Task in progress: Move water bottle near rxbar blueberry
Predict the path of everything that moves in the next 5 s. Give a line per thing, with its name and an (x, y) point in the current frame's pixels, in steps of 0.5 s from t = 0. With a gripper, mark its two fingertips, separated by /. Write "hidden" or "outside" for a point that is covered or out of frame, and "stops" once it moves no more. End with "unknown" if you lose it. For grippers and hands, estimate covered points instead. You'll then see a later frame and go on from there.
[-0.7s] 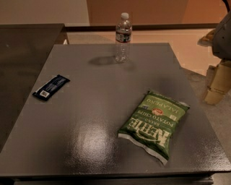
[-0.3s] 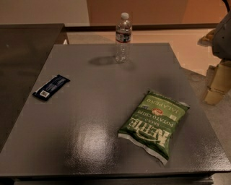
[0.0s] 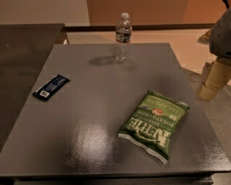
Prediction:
robot gripper: (202, 99)/(199, 41) (187, 86)/(195, 36) (173, 75)/(187, 31) (159, 65)/(178, 27) (147, 58)/(167, 25) (137, 53)/(157, 22) (126, 47)/(147, 20) (122, 46)/(141, 22) (118, 44)/(135, 23) (116, 42)/(129, 25) (115, 40)/(123, 29)

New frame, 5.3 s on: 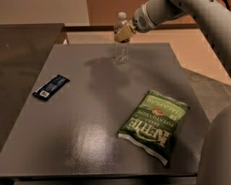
clear plastic water bottle: (122, 39) (117, 39) (112, 40) (104, 41) (96, 43) (88, 45) (82, 49) (77, 54) (73, 60) (73, 61) (73, 62)
robot gripper: (115, 39)/(120, 32) (111, 39)/(115, 33) (106, 40)/(110, 33) (97, 42)/(102, 35) (88, 44)/(93, 37) (80, 46)/(85, 38) (74, 51)/(79, 42) (69, 56)/(74, 47) (64, 61)/(70, 52) (61, 66)/(71, 49) (57, 71)/(72, 46)

